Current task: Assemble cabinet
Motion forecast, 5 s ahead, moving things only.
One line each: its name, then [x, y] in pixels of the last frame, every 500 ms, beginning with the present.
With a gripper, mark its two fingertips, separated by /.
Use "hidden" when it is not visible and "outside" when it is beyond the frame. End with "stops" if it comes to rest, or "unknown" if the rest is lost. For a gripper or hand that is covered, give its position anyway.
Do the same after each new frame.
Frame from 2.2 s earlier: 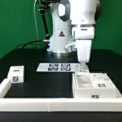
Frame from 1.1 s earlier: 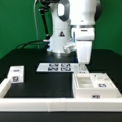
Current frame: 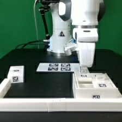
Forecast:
white cabinet door with handle: [83, 74] [84, 77] [85, 79] [85, 80] stops
gripper: [83, 73]/[83, 73] [83, 76]/[83, 75] [85, 79]/[84, 79] [85, 81]/[85, 80] [85, 79]/[83, 75] [84, 68]/[83, 64] [83, 63]/[85, 60] [83, 64]/[85, 60] [80, 65]/[91, 61] [81, 65]/[98, 63] [77, 72]/[98, 69]

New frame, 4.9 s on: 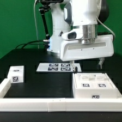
white cabinet door with handle: [85, 81] [85, 81] [85, 81] [84, 80] [83, 79] [83, 74] [84, 73] [85, 74] [85, 77] [86, 82] [86, 84]
white cabinet body: [95, 85] [95, 85] [95, 85] [94, 85] [93, 84] [91, 78] [91, 76] [92, 76] [94, 78] [95, 80] [95, 80]
gripper: [77, 72]/[97, 70] [76, 77]/[96, 75] [78, 85]/[99, 82] [83, 85]/[94, 84] [86, 85]/[86, 85] [86, 67]/[86, 67] [86, 57]/[86, 57] [88, 53]/[88, 53] [89, 54]/[89, 54] [92, 52]/[92, 52] [93, 52]/[94, 52]

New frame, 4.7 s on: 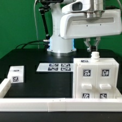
white rectangular cabinet top: [16, 74] [16, 74] [16, 74] [16, 74] [16, 74] [16, 74] [16, 74] [16, 74] [17, 74] [23, 71] [35, 64]
gripper: [92, 52]/[92, 52] [88, 54]/[96, 53] [49, 60]/[68, 58] [32, 60]/[53, 57] [29, 62]/[49, 59] [8, 68]/[28, 65] [2, 71]/[22, 67] [4, 73]/[23, 70] [5, 77]/[24, 73] [10, 76]/[23, 74] [29, 66]/[42, 64]

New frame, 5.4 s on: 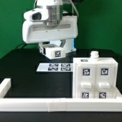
white rectangular cabinet top: [53, 51] [59, 46] [68, 42] [76, 40] [83, 39] [91, 42] [93, 45] [96, 49] [97, 51] stops
gripper: [45, 52]/[59, 51] [50, 48]/[64, 46] [61, 44]/[76, 42] [67, 42]/[83, 40] [73, 41]/[89, 39] [82, 44]/[98, 42] [85, 49]/[100, 46] [86, 52]/[102, 49] [88, 55]/[104, 52] stops

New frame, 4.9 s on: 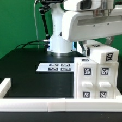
white rectangular cabinet top: [97, 51] [97, 52] [97, 52] [95, 52] [96, 52] [97, 52] [100, 51] [100, 51] [98, 52] [96, 52] [95, 52]
gripper: [88, 55]/[104, 52] [87, 55]/[104, 53] [86, 54]/[105, 54] [87, 53]/[106, 54] [88, 53]/[104, 55] [91, 53]/[102, 56] [95, 52]/[100, 56] [98, 52]/[100, 56] [99, 45]/[104, 48] [97, 45]/[108, 48] [93, 43]/[114, 43]

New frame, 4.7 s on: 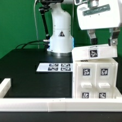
gripper: [95, 44]/[111, 45] [91, 44]/[115, 43] [88, 44]/[117, 41] [87, 47]/[113, 43] [89, 47]/[105, 43] [93, 49]/[98, 45] [91, 55]/[94, 50] [90, 54]/[95, 51] [85, 54]/[101, 51] [85, 53]/[104, 52] [86, 53]/[106, 52]

